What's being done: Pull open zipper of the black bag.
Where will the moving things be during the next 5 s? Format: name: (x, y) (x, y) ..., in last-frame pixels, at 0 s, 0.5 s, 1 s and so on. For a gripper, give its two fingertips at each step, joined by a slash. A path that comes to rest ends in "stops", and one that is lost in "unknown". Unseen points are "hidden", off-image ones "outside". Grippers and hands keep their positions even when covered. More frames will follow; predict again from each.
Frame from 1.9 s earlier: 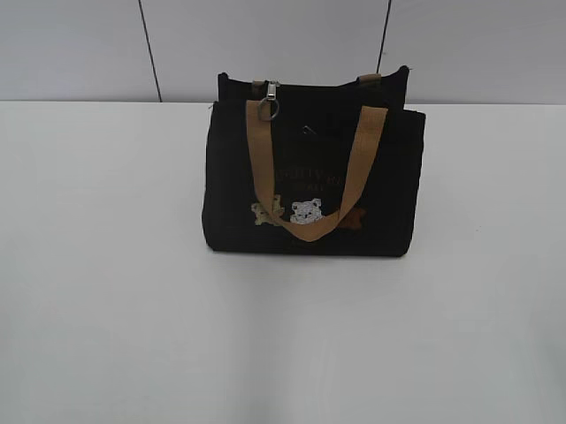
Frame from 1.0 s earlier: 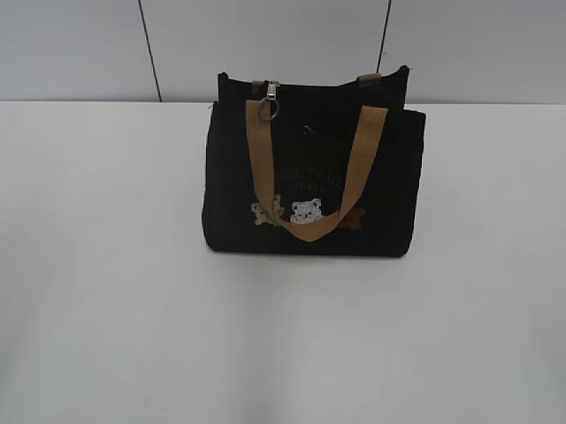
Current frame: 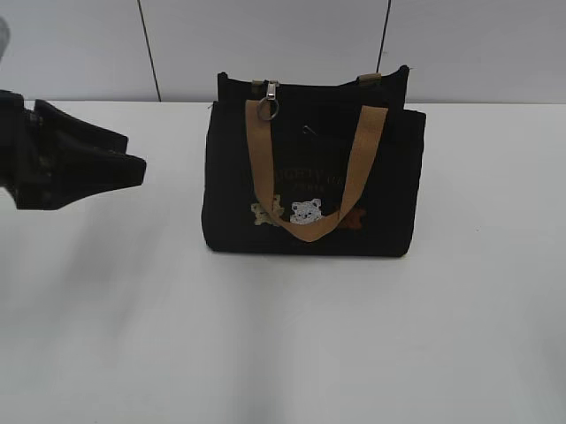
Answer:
robot's left gripper: (119, 140)/(136, 162) (167, 147)/(181, 166) (198, 164)/(214, 179) (223, 186)/(236, 200) (229, 193)/(230, 194) stops
robot's right gripper: outside outside outside outside outside outside outside (440, 161)/(467, 137) (299, 154)/(321, 130) (263, 149)/(286, 127) (253, 140)/(277, 121)

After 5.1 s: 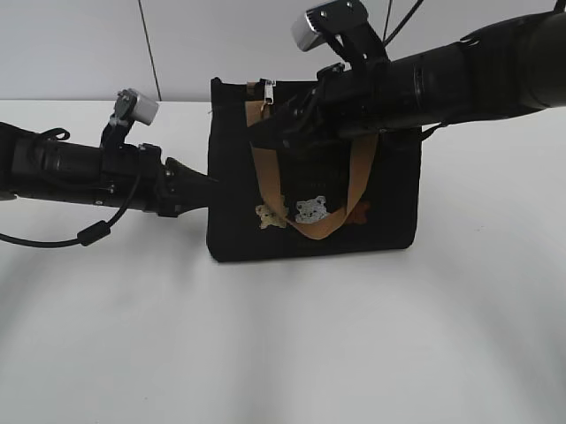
black tote bag: (311, 168) (310, 168) (310, 168) (310, 168) (310, 168) (311, 168) (312, 168) (319, 166) (322, 162) (316, 167) (314, 168)
metal zipper pull with ring: (268, 101) (268, 100) (267, 100) (268, 99) (271, 99) (276, 96) (287, 85) (309, 64) (359, 63) (401, 79) (405, 88)
robot's left gripper: (229, 192)/(229, 193) (228, 192)/(229, 193) (228, 192)/(229, 193) (228, 192)/(229, 193) (228, 192)/(229, 193) (228, 192)/(229, 193) (228, 192)/(229, 193) (231, 190)/(232, 191) (233, 186)/(234, 187) (229, 190)/(230, 191) (214, 185)/(223, 191)
robot's right gripper: (252, 136)/(277, 118) (249, 139)/(274, 122) (251, 131)/(271, 119) (255, 128)/(271, 119) (260, 126)/(272, 119) (273, 118)/(276, 116) (290, 97)/(290, 97) (317, 53)/(317, 53) (374, 48)/(374, 48) (425, 79)/(425, 79) (410, 92)/(426, 85)

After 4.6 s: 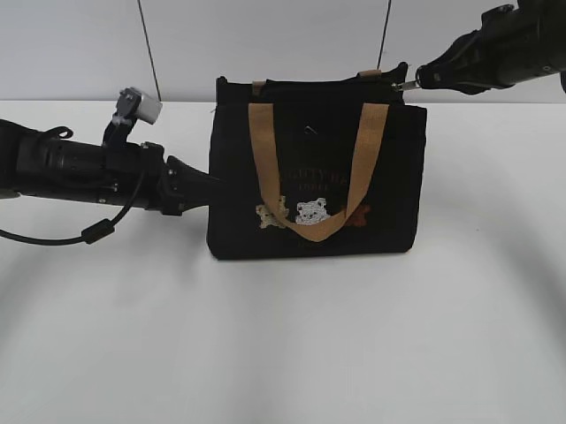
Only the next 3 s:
metal zipper pull with ring: (413, 84) (402, 90) (392, 97) stops
robot's left gripper: (228, 190)/(229, 191) (201, 176)/(221, 185) (146, 162)/(176, 176) (54, 212)/(94, 228) outside outside outside
robot's right gripper: (424, 82)/(424, 82) (401, 92)/(430, 80) (418, 123)/(446, 107) (475, 142)/(509, 116) outside outside outside

